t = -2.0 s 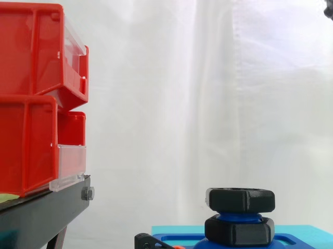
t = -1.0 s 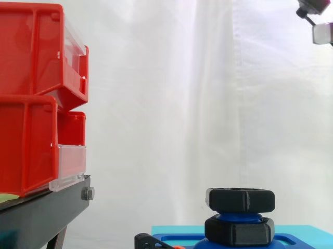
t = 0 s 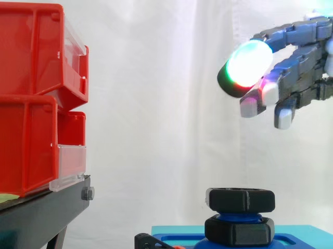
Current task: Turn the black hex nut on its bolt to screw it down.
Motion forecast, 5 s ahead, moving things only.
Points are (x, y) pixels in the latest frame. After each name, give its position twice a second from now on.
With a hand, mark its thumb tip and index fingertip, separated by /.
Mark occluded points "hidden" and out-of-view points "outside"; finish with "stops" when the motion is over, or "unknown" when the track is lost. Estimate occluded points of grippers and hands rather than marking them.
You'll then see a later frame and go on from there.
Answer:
five-fingered robot hand with glowing fingertips: (320, 5)/(238, 84) (288, 5)/(202, 81) (256, 5)/(165, 79) (253, 28)/(166, 98) (249, 58)/(166, 121) (244, 91)/(164, 145) (239, 125)/(162, 169) (249, 156)/(177, 194) (255, 164)/(180, 197) (253, 162)/(177, 195) (237, 165)/(168, 203)

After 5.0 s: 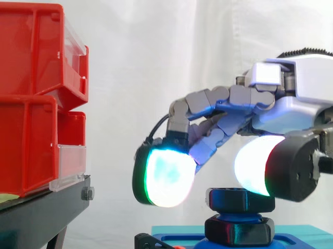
five-fingered robot hand with glowing fingertips: (237, 165)/(168, 203) (258, 183)/(186, 219) (259, 185)/(189, 221) (266, 184)/(195, 219) (264, 182)/(195, 214) (267, 175)/(199, 209) (265, 154)/(204, 197) (260, 127)/(191, 169) (270, 143)/(185, 194) (272, 154)/(182, 207) (270, 160)/(181, 213)

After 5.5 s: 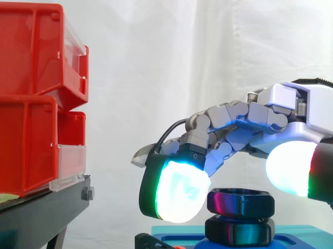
five-fingered robot hand with glowing fingertips: (268, 167)/(180, 218) (269, 171)/(185, 219) (270, 171)/(189, 215) (272, 165)/(197, 205) (275, 151)/(204, 186) (266, 124)/(194, 154) (268, 126)/(192, 165) (270, 128)/(189, 177) (272, 132)/(188, 188) (271, 145)/(191, 202) (269, 164)/(192, 216)

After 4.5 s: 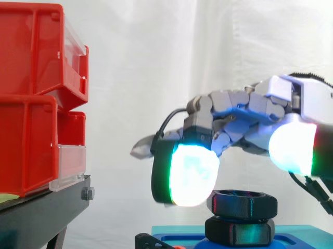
five-fingered robot hand with glowing fingertips: (271, 145)/(191, 202) (269, 164)/(192, 216) (269, 175)/(192, 221) (271, 174)/(191, 213) (275, 164)/(206, 205) (274, 134)/(208, 173) (282, 126)/(204, 176) (290, 118)/(201, 179) (296, 134)/(204, 195) (293, 141)/(204, 199) (292, 149)/(202, 208)

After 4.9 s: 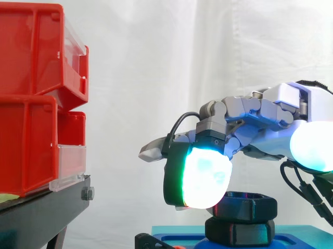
five-fingered robot hand with glowing fingertips: (293, 145)/(203, 204) (288, 164)/(196, 223) (286, 174)/(192, 232) (288, 173)/(195, 232) (291, 176)/(199, 233) (291, 173)/(203, 227) (292, 167)/(207, 217) (292, 161)/(206, 207) (289, 166)/(198, 205) (291, 155)/(208, 192) (284, 119)/(204, 158)

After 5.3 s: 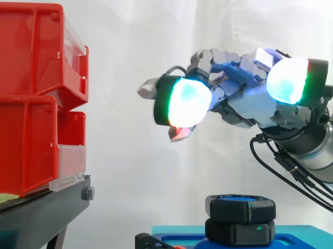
five-fingered robot hand with glowing fingertips: (270, 80)/(186, 123) (246, 90)/(150, 146) (264, 150)/(161, 206) (257, 188)/(162, 222) (261, 232)/(162, 227) (284, 217)/(162, 225) (291, 192)/(166, 209) (296, 182)/(169, 207) (303, 183)/(168, 214) (308, 187)/(169, 222) (310, 192)/(172, 229)

